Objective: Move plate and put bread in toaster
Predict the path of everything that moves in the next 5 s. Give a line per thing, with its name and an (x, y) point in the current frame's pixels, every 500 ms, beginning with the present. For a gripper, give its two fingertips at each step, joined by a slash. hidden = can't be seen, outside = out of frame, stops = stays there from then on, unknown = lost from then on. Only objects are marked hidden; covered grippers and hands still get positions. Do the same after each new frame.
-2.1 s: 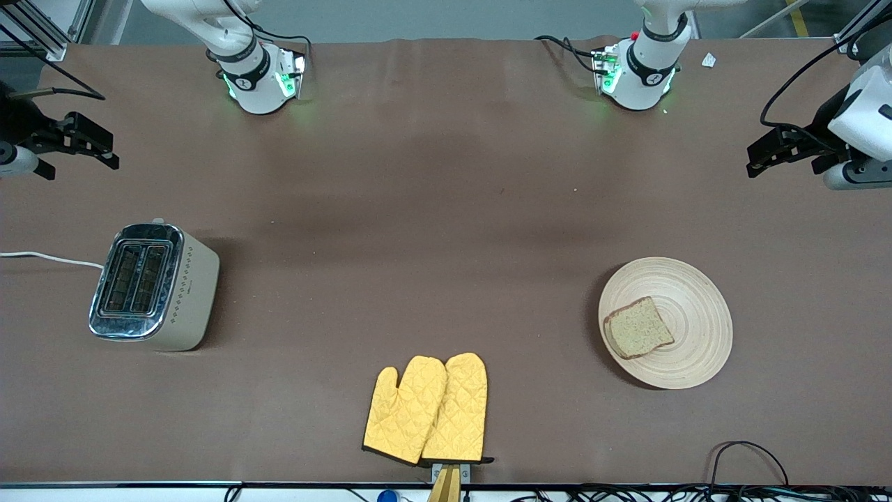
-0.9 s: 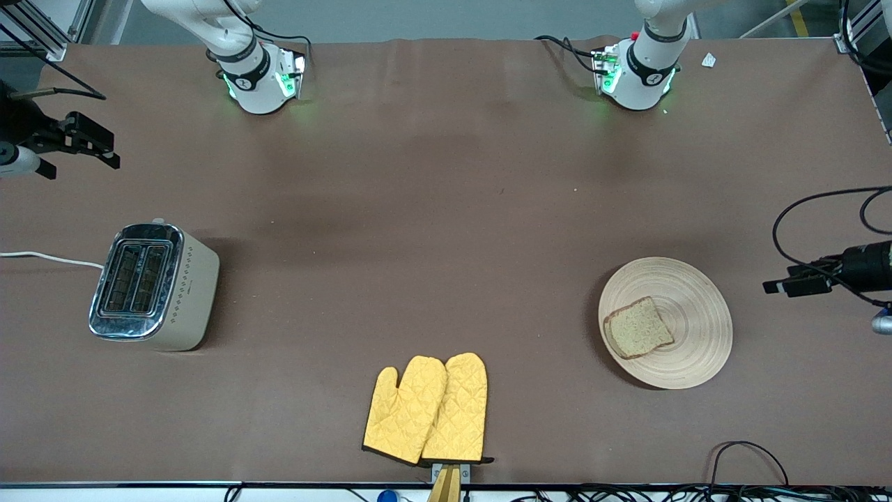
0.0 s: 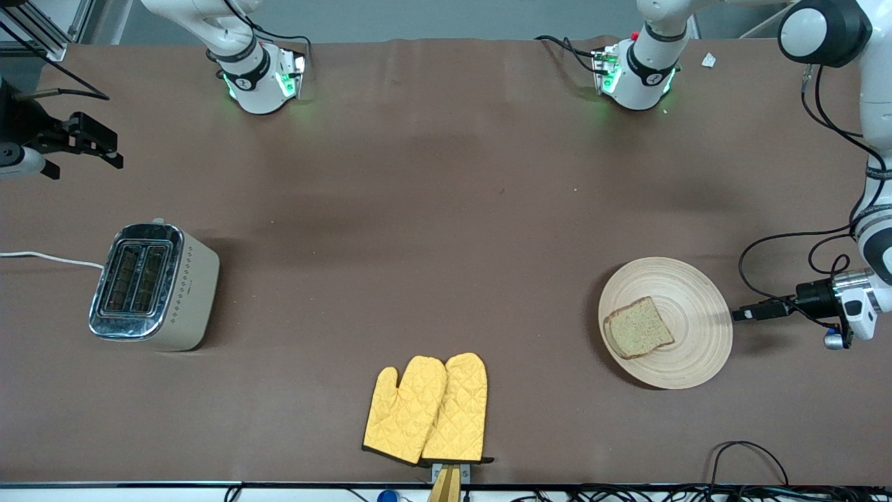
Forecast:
round wooden plate: (665, 322) (665, 322) (665, 322) (653, 327) (609, 326) (525, 321) (439, 309) (414, 293) (390, 276) stops
slice of bread: (638, 328) (638, 328) (638, 328) (627, 338) (582, 338) (496, 330) (411, 319) (388, 301) (365, 284) stops
robot's left gripper: (735, 317)/(742, 312) (722, 319)/(726, 316) (711, 320)/(713, 318) (706, 321)/(706, 320) (668, 323)/(668, 323) (578, 323)/(579, 323) (470, 297)/(472, 298) (443, 279)/(444, 280) (436, 274)/(439, 275) (451, 291)/(464, 297) (539, 336)/(558, 347)
robot's right gripper: (61, 174)/(120, 164) (61, 173)/(119, 164) (64, 174)/(123, 164) (63, 175)/(121, 165) (64, 177)/(122, 167) (76, 179)/(130, 170) (127, 216)/(174, 207) (213, 264)/(256, 256) (241, 286)/(282, 281) (290, 299)/(329, 295) (327, 293)/(364, 286)

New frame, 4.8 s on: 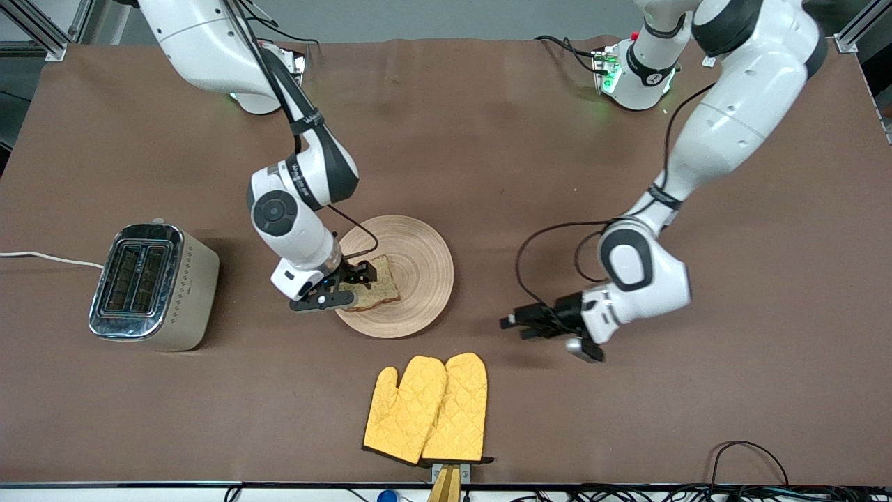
slice of bread: (365, 284) (365, 284) (365, 284) (365, 284) (365, 284) (364, 285) (362, 285) (354, 286) (299, 283) (269, 282) hidden
robot's left gripper: (500, 324)/(519, 334) (623, 334)/(644, 345) (698, 274)/(735, 277) (744, 217)/(795, 213) (780, 177)/(840, 172) (773, 167)/(833, 162) (770, 173)/(828, 169) (767, 183)/(824, 179) stops
robot's right gripper: (330, 291)/(368, 285) (313, 299)/(347, 292) (316, 299)/(340, 294) (321, 297)/(341, 293) (322, 297)/(342, 293) (327, 296)/(341, 293) (335, 294)/(336, 293) (331, 291)/(332, 290) (298, 276)/(299, 276) (192, 268)/(194, 269) (108, 267)/(110, 267)

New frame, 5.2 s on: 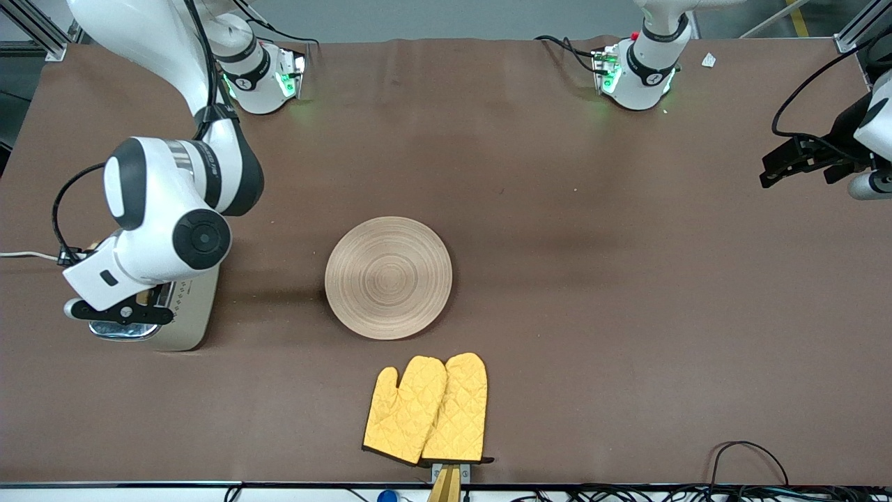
slice of bread: hidden hidden (108, 269) (112, 271) (116, 272) (123, 275) (131, 280) (138, 283) stops
robot's right gripper: (89, 268)/(91, 268) (90, 268)/(92, 268) (88, 267)/(90, 267) (94, 262)/(96, 262) (98, 262)/(99, 262) (101, 272)/(102, 272) (110, 275)/(117, 276) (126, 280)/(165, 285) (109, 267)/(167, 276) (58, 232)/(113, 240) (7, 180)/(66, 180)

